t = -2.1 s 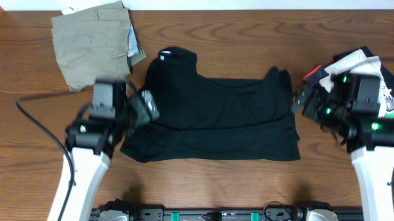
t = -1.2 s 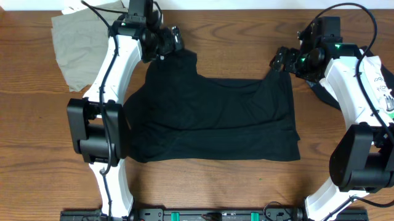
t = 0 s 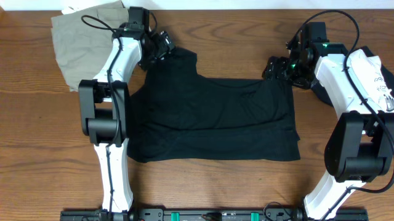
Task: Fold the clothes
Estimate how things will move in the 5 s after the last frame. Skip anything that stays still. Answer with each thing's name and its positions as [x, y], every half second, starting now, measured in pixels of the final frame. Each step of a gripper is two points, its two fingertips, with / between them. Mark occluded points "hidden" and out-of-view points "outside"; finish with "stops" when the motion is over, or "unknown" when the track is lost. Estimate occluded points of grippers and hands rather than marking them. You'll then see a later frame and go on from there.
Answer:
robot's left gripper: [152, 61]/[172, 47] [155, 58]/[169, 49] [161, 54]/[163, 53] [161, 54]/[161, 54] [160, 54]/[161, 54] [160, 54]/[161, 54] [160, 54]/[161, 54] [160, 54]/[161, 54] [160, 56]/[161, 56] [157, 53]/[158, 52] [154, 63]/[155, 63]
robot's right gripper: [264, 75]/[289, 82] [264, 75]/[289, 82] [266, 70]/[292, 76] [263, 72]/[287, 80] [259, 70]/[280, 78] [263, 70]/[271, 73] [262, 70]/[277, 76] [266, 74]/[273, 77] [272, 78]/[272, 78] [278, 82]/[278, 82] [281, 85]/[281, 85]

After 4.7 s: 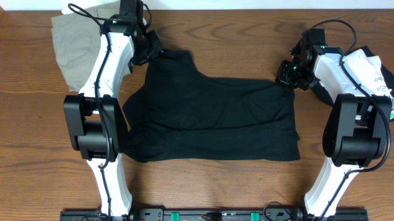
black shirt: [209, 117] [208, 118] [207, 122] [207, 125] [206, 127] [206, 129] stops
robot's left gripper: [155, 55]/[156, 55] [148, 65]/[149, 64] [140, 76]/[140, 75] [136, 89]/[137, 88] [135, 95]/[135, 94] [130, 98]/[130, 98] [131, 109]/[132, 108] [127, 111]/[134, 109] [127, 110]/[133, 109] [144, 101]/[145, 101] [183, 104]/[184, 104]
robot's right gripper: [279, 83]/[279, 83] [287, 89]/[287, 89] [292, 96]/[292, 96] [295, 104]/[295, 104] [302, 108]/[302, 108] [298, 119]/[298, 119] [295, 119]/[295, 119] [297, 121]/[304, 122] [289, 119]/[322, 123] [267, 101]/[292, 104] [240, 106]/[240, 106]

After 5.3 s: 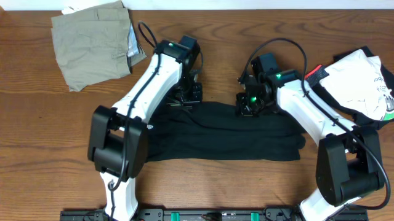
black shirt: [209, 130] [209, 130] [209, 130] [209, 130] [209, 130] [212, 130] [218, 131] [224, 131] stops
robot's left gripper: [191, 112]/[192, 112] [194, 124]/[195, 124] [182, 127]/[182, 127] [162, 124]/[162, 124] [146, 123]/[147, 123] [138, 123]/[138, 122] [132, 122]/[133, 122] [123, 109]/[126, 107] [110, 117]/[135, 101] stops
robot's right gripper: [237, 114]/[237, 114] [239, 122]/[239, 122] [246, 128]/[246, 128] [260, 128]/[261, 129] [270, 127]/[272, 128] [280, 126]/[287, 129] [289, 126]/[304, 132] [308, 108]/[338, 121] [307, 118]/[334, 132] [304, 127]/[326, 142] [297, 128]/[312, 140]

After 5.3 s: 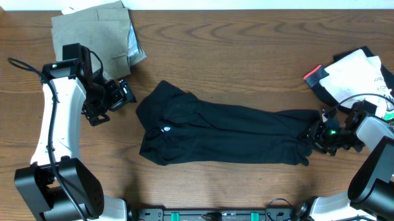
black shirt: [220, 131] [223, 131] [234, 130] [227, 130] [217, 130] stops
robot's right gripper: [299, 138]/[302, 141] [311, 135]/[311, 135] [321, 130]/[321, 130] [299, 119]/[299, 119] [261, 120]/[261, 120] [242, 125]/[248, 125] [227, 125]/[244, 126] [237, 116]/[264, 117] [230, 138]/[253, 138] [224, 145]/[234, 144] [216, 146]/[216, 146]

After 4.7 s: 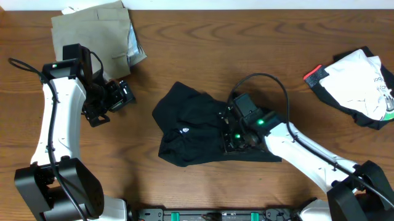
robot's right gripper: [221, 147]/[221, 147] [230, 117]/[230, 117] [246, 106]/[246, 106] [219, 121]/[219, 121] [225, 117]/[225, 117] [230, 135]/[230, 135] [225, 141]/[225, 141] [231, 134]/[231, 134] [240, 131]/[240, 131] [236, 136]/[236, 136] [241, 134]/[241, 134]

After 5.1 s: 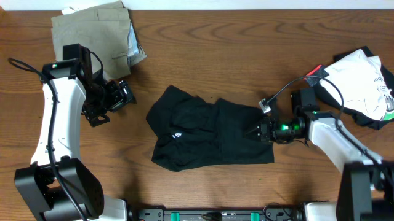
robot's left gripper: [110, 119]/[136, 103] [110, 119]/[136, 103] [110, 119]/[136, 103] [110, 119]/[136, 103] [129, 119]/[151, 107] [137, 99]/[159, 93] [146, 106]/[166, 100] [154, 115]/[174, 107] [160, 134]/[174, 126] [159, 138]/[176, 129] [163, 133]/[181, 125]
robot's right gripper: [243, 135]/[243, 135] [242, 149]/[243, 149] [244, 153]/[245, 153] [240, 123]/[254, 124] [242, 126]/[260, 129] [243, 128]/[261, 132] [243, 129]/[261, 133] stops

